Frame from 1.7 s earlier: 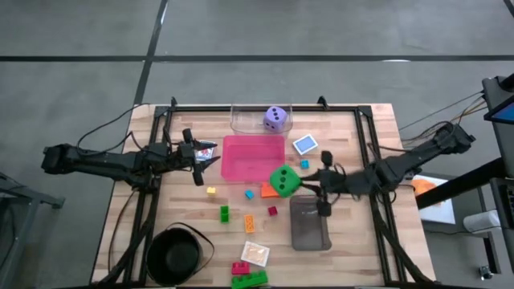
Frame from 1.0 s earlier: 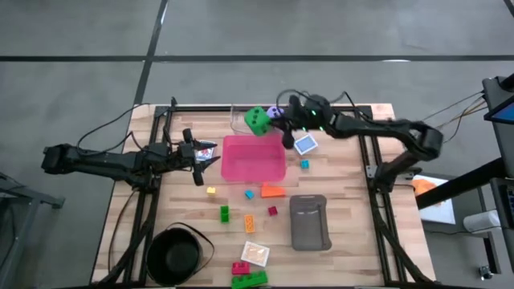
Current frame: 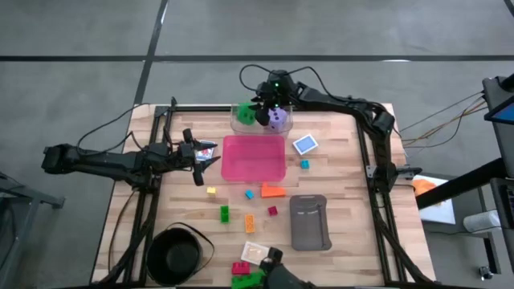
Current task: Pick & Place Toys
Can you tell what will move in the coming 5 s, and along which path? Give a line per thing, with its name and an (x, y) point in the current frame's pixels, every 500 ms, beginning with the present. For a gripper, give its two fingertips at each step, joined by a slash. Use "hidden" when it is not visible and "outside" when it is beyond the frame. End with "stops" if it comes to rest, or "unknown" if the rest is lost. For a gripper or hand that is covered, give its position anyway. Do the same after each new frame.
small blue brick: (304, 164) (304, 164) (304, 164) hidden hidden hidden (304, 164) (304, 164) hidden hidden (308, 178)
robot's right gripper: (249, 107)/(251, 101) (239, 111)/(242, 100) (242, 127)/(244, 115) (263, 143)/(267, 130) (293, 155)/(298, 143) (299, 165)/(304, 154) (301, 170)/(306, 159) (302, 170)/(305, 161) (301, 167)/(303, 161) (300, 164)/(302, 158) (309, 185)/(309, 179)

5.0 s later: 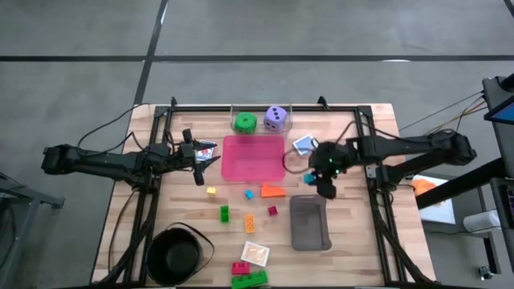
small blue brick: (308, 178) (308, 201) hidden hidden hidden (310, 213) hidden hidden hidden (310, 213) (310, 213)
robot's left gripper: (217, 145)/(221, 156) (217, 145)/(221, 156) (217, 145)/(221, 156) (217, 145)/(221, 156) (217, 145)/(221, 156) (215, 143)/(219, 154) (210, 151)/(214, 161) (213, 164)/(216, 181) (216, 182)/(217, 200) (212, 187)/(212, 204) (212, 185)/(211, 200)
robot's right gripper: (309, 185)/(309, 179) (313, 212)/(313, 205) (310, 218)/(311, 209) (310, 220)/(310, 211) (309, 225)/(310, 207) (294, 215)/(296, 194) (285, 210)/(289, 188) (287, 210)/(290, 188) (289, 213)/(292, 191) (295, 218)/(298, 195) (295, 218)/(298, 195)

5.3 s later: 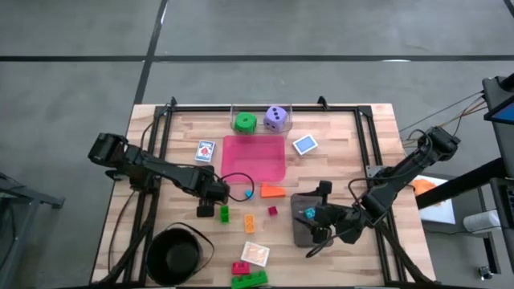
small yellow brick: hidden hidden hidden hidden (259, 184) (264, 184) (268, 184) (270, 184) (270, 184) (270, 184) (273, 188)
robot's left gripper: (211, 188)/(211, 197) (209, 190)/(209, 194) (216, 185)/(216, 189) (241, 182)/(241, 187) (254, 181)/(254, 187) (267, 183)/(267, 188) (268, 183)/(268, 188) (268, 183)/(268, 188) (268, 183)/(268, 188) (268, 181)/(268, 196) (258, 178)/(257, 196)
robot's right gripper: (295, 218)/(298, 195) (295, 218)/(298, 195) (293, 217)/(297, 195) (281, 216)/(284, 193) (276, 199)/(279, 177) (273, 193)/(275, 171) (273, 193)/(273, 175) (272, 187)/(272, 180) (272, 186)/(272, 181) (272, 186)/(272, 181) (273, 192)/(273, 187)

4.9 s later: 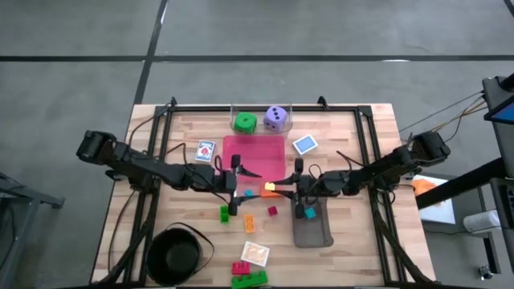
small yellow brick: (270, 186) (285, 195) (300, 206) hidden (313, 226) hidden (315, 226) stops
robot's left gripper: (262, 178)/(261, 196) (249, 178)/(248, 196) (247, 179)/(247, 196) (245, 182)/(244, 199) (245, 183)/(244, 200) (239, 188)/(238, 205) (240, 186)/(239, 203) (244, 190)/(242, 206) (242, 193)/(238, 208) (229, 204)/(218, 217) (230, 205)/(218, 214)
robot's right gripper: (272, 189)/(272, 184) (286, 201)/(285, 196) (306, 211)/(305, 206) (311, 217)/(311, 211) (311, 222)/(311, 208) (289, 220)/(289, 203) (280, 217)/(280, 198) stops

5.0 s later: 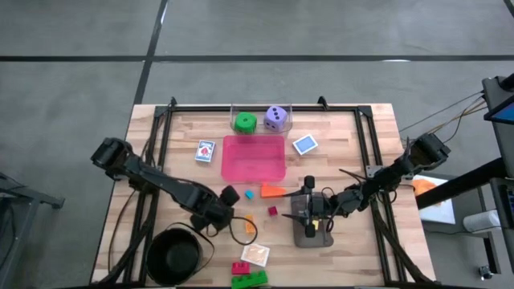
green toy brick: hidden hidden hidden hidden (251, 215) (261, 206) (272, 197) (276, 196) stops
robot's left gripper: (230, 205)/(218, 214) (231, 206)/(218, 213) (230, 207)/(223, 211) (230, 207)/(225, 210) (241, 210)/(237, 215) (262, 199)/(260, 205) (271, 191)/(270, 197) (274, 191)/(274, 197) (275, 190)/(274, 197) (274, 190)/(273, 198) (273, 184)/(271, 203)
robot's right gripper: (282, 214)/(282, 196) (282, 214)/(282, 196) (282, 214)/(282, 196) (282, 214)/(282, 196) (282, 214)/(282, 196) (278, 210)/(279, 193) (278, 208)/(279, 191) (277, 205)/(279, 188) (278, 197)/(279, 191) stops

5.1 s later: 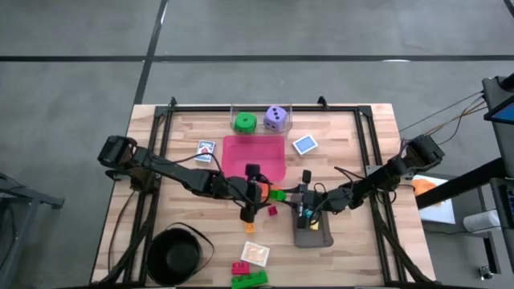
green toy brick: (277, 195) (281, 198) (298, 201) (301, 209) (303, 217) (303, 222) (303, 225) stops
robot's left gripper: (272, 184)/(270, 203) (264, 184)/(261, 203) (253, 185)/(250, 203) (248, 185)/(244, 203) (245, 185)/(241, 202) (246, 186)/(242, 203) (253, 187)/(251, 205) (260, 187)/(258, 206) (251, 188)/(249, 206) stops
robot's right gripper: (277, 198)/(278, 192) (281, 202)/(282, 195) (297, 206)/(297, 200) (309, 213)/(309, 207) (308, 221)/(308, 210) (307, 221)/(307, 205) (287, 219)/(287, 201) (290, 217)/(290, 197) (298, 210)/(298, 191) stops

